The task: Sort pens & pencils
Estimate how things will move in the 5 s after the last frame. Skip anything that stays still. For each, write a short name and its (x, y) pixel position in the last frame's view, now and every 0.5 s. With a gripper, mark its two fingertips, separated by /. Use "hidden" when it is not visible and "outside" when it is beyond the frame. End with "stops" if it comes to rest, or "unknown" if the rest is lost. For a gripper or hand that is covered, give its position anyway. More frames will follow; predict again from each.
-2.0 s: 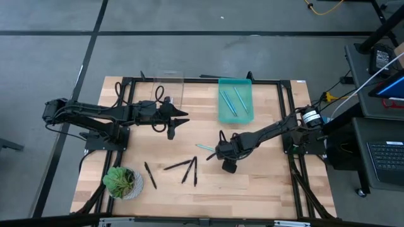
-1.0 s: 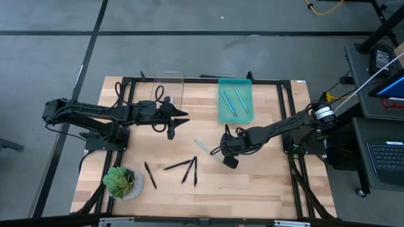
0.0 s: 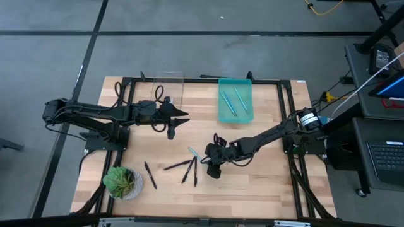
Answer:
teal pencil: (200, 158) (203, 154) (206, 151) (208, 148) (209, 146) (210, 145) (217, 132) (222, 124) stops
robot's left gripper: (189, 114)/(190, 119) (189, 114)/(190, 119) (189, 114)/(190, 119) (189, 114)/(190, 119) (189, 114)/(190, 119) (189, 114)/(190, 119) (189, 114)/(190, 119) (194, 125)/(194, 129) (205, 123)/(206, 128) (211, 118)/(212, 122) (211, 115)/(211, 121)
robot's right gripper: (205, 163)/(207, 156) (202, 165)/(205, 156) (214, 160)/(217, 153) (214, 155)/(218, 148) (215, 147)/(215, 146) (216, 146)/(217, 145) (217, 142)/(217, 142) (229, 139)/(229, 139) (245, 145)/(245, 145) stops

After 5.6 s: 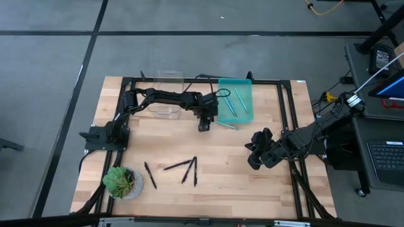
teal pencil: (224, 124) (223, 127) (223, 128) (223, 132) (226, 137) (228, 143) stops
robot's left gripper: (210, 118)/(210, 124) (210, 130)/(209, 137) (210, 131)/(209, 137) (208, 135)/(208, 137) stops
robot's right gripper: (245, 146)/(246, 146) (245, 147)/(246, 147) (246, 149)/(246, 148) (246, 149)/(246, 149) (246, 150)/(246, 149) (246, 150)/(246, 149) (246, 153)/(246, 152) (242, 154)/(245, 148) (238, 151)/(241, 144) stops

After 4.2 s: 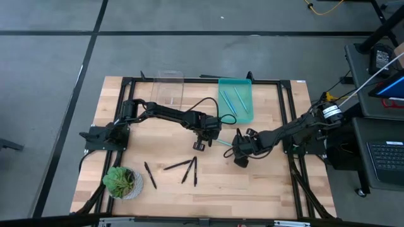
teal pencil: (228, 144) (228, 144) (228, 144) (225, 140) (233, 111) (238, 96) (238, 100) stops
robot's left gripper: (208, 139)/(208, 139) (209, 139)/(208, 139) (208, 133)/(207, 136) (203, 129)/(202, 133) (201, 129)/(201, 133) (203, 129)/(203, 133) (203, 129)/(203, 133) (191, 137)/(193, 140) (189, 150)/(191, 154) (180, 159)/(182, 162) (180, 162)/(182, 166)
robot's right gripper: (238, 151)/(241, 146) (239, 150)/(240, 149) (240, 150)/(240, 150) (240, 149)/(240, 148) (244, 122)/(245, 122) (244, 108)/(246, 107) (241, 106)/(246, 101) (251, 108)/(255, 101) (258, 110)/(261, 104) stops

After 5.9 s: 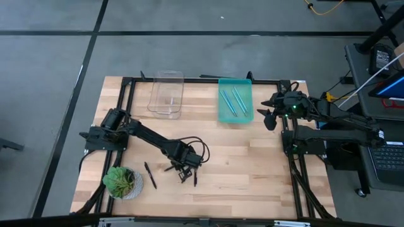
black pen: (177, 165) (177, 140) (176, 112) (174, 94) (172, 92) (170, 98) (169, 102) stops
robot's left gripper: (180, 162)/(180, 163) (185, 148)/(185, 149) (183, 108)/(184, 109) (174, 88)/(175, 88) (173, 90)/(174, 91) (170, 92)/(176, 94) (188, 121)/(192, 125) (175, 154)/(179, 158) (153, 166)/(157, 169) (148, 173)/(148, 173) (145, 173)/(145, 173)

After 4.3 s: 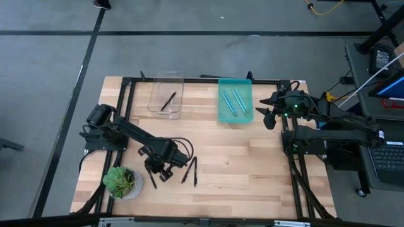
black pen: (150, 175) (150, 175) (150, 175) (153, 173) (168, 164) (183, 155) (183, 154) (183, 154) (183, 154) (183, 154) hidden
robot's left gripper: (150, 171)/(151, 171) (147, 173)/(147, 173) (147, 174)/(147, 174) (150, 173)/(150, 173) (167, 162)/(167, 162) (193, 156)/(193, 156) (190, 147)/(192, 149) (182, 147)/(186, 153) (180, 152)/(183, 157) (180, 153)/(183, 159) (181, 154)/(182, 156)

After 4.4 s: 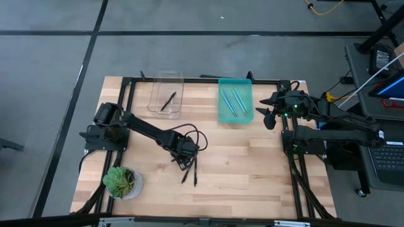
black pen: (183, 154) hidden hidden hidden hidden hidden (165, 93) (169, 96) (170, 93) (166, 89) (170, 95)
robot's left gripper: (180, 153)/(183, 158) (181, 154)/(183, 157) (184, 151)/(184, 151) (188, 134)/(188, 135) (180, 103)/(181, 104) (165, 95)/(166, 95) (164, 96)/(164, 96) (167, 98)/(168, 98) (173, 94)/(173, 94) (164, 91)/(164, 92) (168, 99)/(168, 99)

